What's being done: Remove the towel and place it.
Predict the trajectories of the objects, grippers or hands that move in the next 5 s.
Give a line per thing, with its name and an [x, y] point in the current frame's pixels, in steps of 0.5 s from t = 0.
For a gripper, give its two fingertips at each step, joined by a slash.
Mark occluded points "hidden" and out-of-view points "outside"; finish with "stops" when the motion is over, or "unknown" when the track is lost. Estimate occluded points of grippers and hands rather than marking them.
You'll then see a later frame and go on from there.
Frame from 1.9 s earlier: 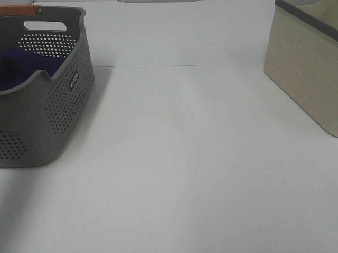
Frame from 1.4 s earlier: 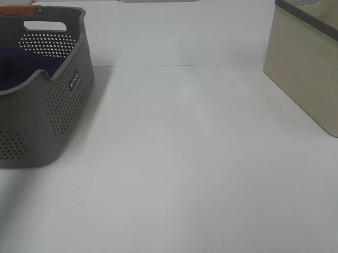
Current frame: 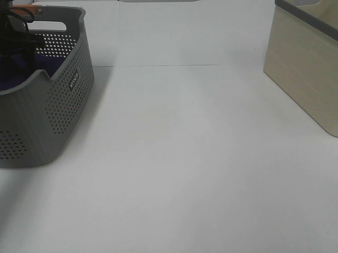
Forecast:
purple towel: [26, 70] [26, 70] [26, 70] [26, 70] [26, 70] [26, 69] [26, 69] [25, 65] [20, 54] [24, 35] [37, 21]
left gripper: [34, 73]/[4, 76] [32, 68]/[3, 71] [30, 65]/[1, 69] [30, 66]/[2, 70] [28, 66]/[2, 70] [23, 65]/[5, 68] [18, 65]/[8, 66] [15, 64]/[9, 65] outside outside outside

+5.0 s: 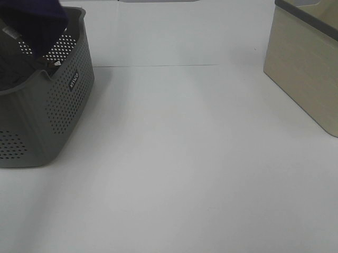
purple towel: [37, 21] [72, 13] [163, 15] [150, 33] [136, 34] [143, 36] [156, 39] [151, 40] [158, 40] [167, 40] [169, 43]
right gripper: outside outside outside [278, 71]/[277, 56] [178, 70]/[175, 49] [121, 71]/[130, 53] [116, 70]/[137, 52] [114, 76]/[142, 54] [122, 74]/[157, 53] [132, 70]/[174, 52] [137, 72]/[177, 53]

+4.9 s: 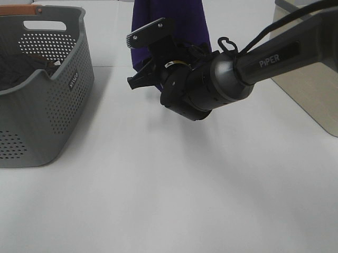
purple towel: [170, 43] [162, 44] [166, 44] [154, 39] [149, 35] [158, 41] [168, 50] [173, 45] [197, 56] [137, 64] [137, 60]
right gripper: [137, 72]/[177, 53] [136, 77]/[174, 56] [152, 71]/[176, 58] [154, 54]/[166, 48] [162, 43]/[167, 39] [197, 45]/[200, 40] [244, 59]/[247, 54] [264, 16]/[266, 12] outside outside [265, 20]/[264, 9]

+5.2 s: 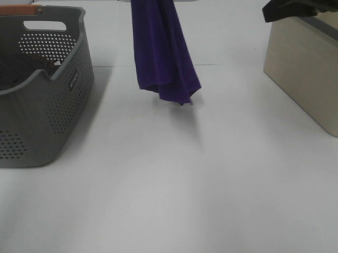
purple towel: [163, 54] [145, 37] [144, 43] [146, 42] [142, 44] [147, 44] [147, 44] [148, 44] [151, 44] [149, 46] [163, 45]
right gripper: [265, 20]/[264, 9] [210, 30]/[211, 18] [151, 56]/[163, 35] [148, 86]/[158, 68] [145, 92]/[156, 72] [143, 89]/[156, 67] [141, 103]/[153, 82] [140, 98]/[156, 78] [141, 95]/[160, 77] [155, 90]/[161, 83] [232, 32]/[235, 26]

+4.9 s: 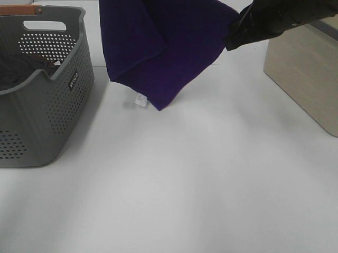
purple towel: [161, 44] [176, 49] [176, 52] [168, 43] [171, 50] [180, 82] [183, 103] [180, 108] [187, 119] stops
grey perforated basket: [41, 85] [41, 85] [41, 85] [41, 85] [43, 86] [46, 88] [48, 90] [49, 90] [51, 90] [42, 86] [27, 74]
left gripper: outside outside outside outside outside outside [128, 105]/[122, 105] [133, 106]/[122, 102] [137, 85]/[121, 79] [107, 73]/[89, 65] [82, 55]/[61, 47]
right gripper: [228, 35]/[231, 28] [255, 15]/[257, 10] outside outside outside outside [261, 115]/[263, 111] [263, 103]/[264, 98] [260, 99]/[271, 83] [267, 50]/[282, 35] [270, 38]/[285, 23]

